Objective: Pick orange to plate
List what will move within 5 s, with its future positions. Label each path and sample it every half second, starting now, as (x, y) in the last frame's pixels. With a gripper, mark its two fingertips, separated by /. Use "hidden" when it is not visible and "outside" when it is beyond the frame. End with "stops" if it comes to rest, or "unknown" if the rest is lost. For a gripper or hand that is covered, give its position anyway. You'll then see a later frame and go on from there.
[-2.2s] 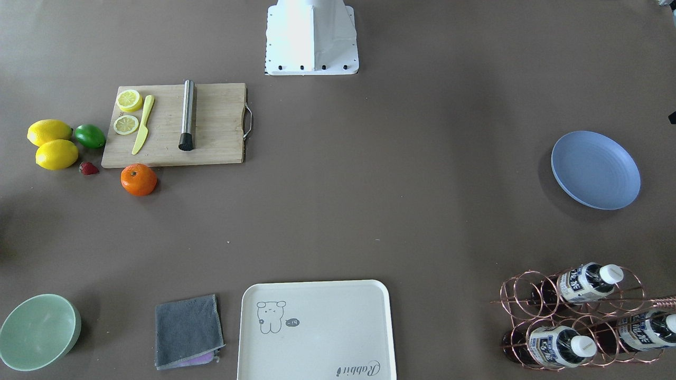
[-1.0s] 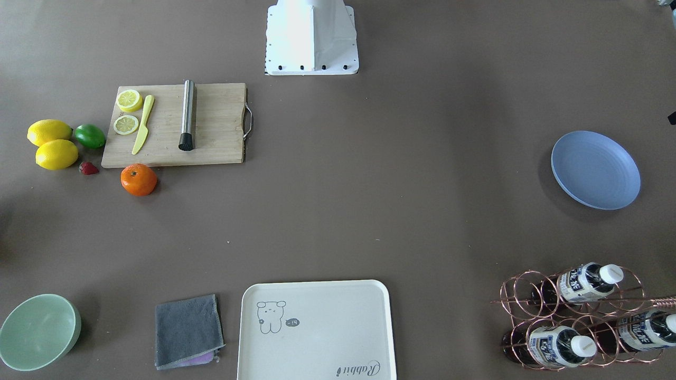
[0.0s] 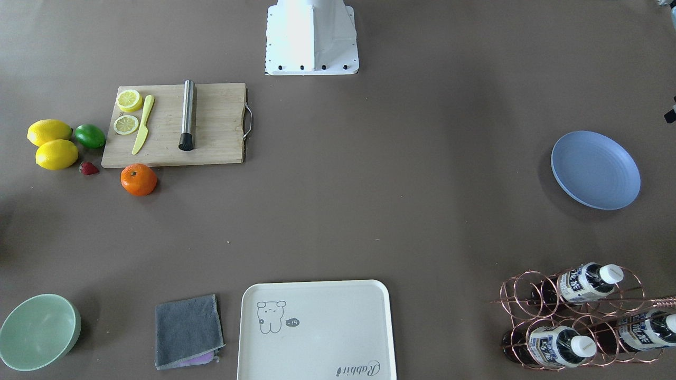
robot's left gripper: outside/(664, 120) outside/(662, 117) outside/(661, 115) outside/(661, 115) outside/(661, 114) outside/(658, 117) outside/(646, 137) (666, 166)/(634, 162) (659, 171)/(627, 166) (653, 171)/(623, 166) (644, 171)/(625, 168)

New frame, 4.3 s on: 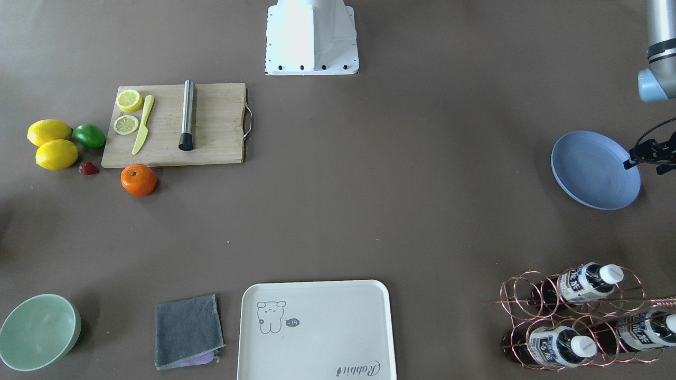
blue plate: (596, 170) (593, 172) (591, 175) (588, 177) (512, 170) (430, 161) (348, 153) (329, 150) (322, 148) (314, 145) (313, 145)
robot's left gripper: (654, 171)/(623, 166) (648, 171)/(623, 167) (634, 171)/(632, 170) (629, 174)/(628, 173) (566, 169)/(565, 169) (462, 154)/(461, 154) (384, 144)/(383, 144) (361, 139)/(360, 140) (357, 139)/(356, 139) (355, 137)/(353, 137) (362, 134)/(337, 133)
robot's right gripper: outside outside outside outside outside (9, 154)/outside (68, 152)/(29, 165) (116, 153)/(78, 164) (147, 164)/(109, 173) (149, 175)/(111, 183) (151, 176)/(114, 183)

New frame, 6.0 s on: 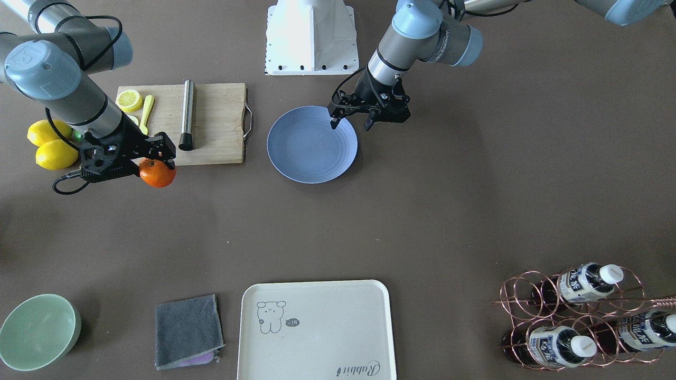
orange: (157, 171) (232, 150) (286, 135) (296, 134) (304, 133) stops
robot's left gripper: (364, 129)/(334, 127) (391, 132)/(361, 131) (427, 142)/(397, 143) (433, 144)/(403, 144) (433, 144)/(403, 144) (434, 145)/(405, 145) (463, 150)/(432, 150) (548, 146)/(515, 144) (646, 139)/(611, 133) outside/(674, 119) outside
robot's right gripper: (173, 167)/(144, 174) (256, 146)/(227, 150) (307, 132)/(280, 135) (315, 131)/(288, 134) (317, 133)/(291, 135) (325, 131)/(291, 133) (241, 160)/(202, 161) (85, 173)/(39, 181) outside outside outside

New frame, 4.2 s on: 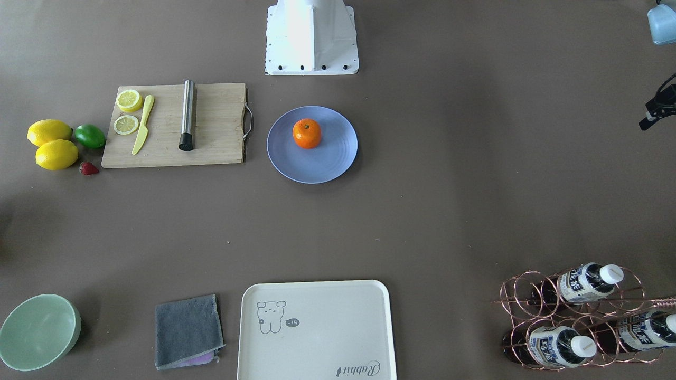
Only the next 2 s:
robot's left gripper: outside/(642, 127) outside stops

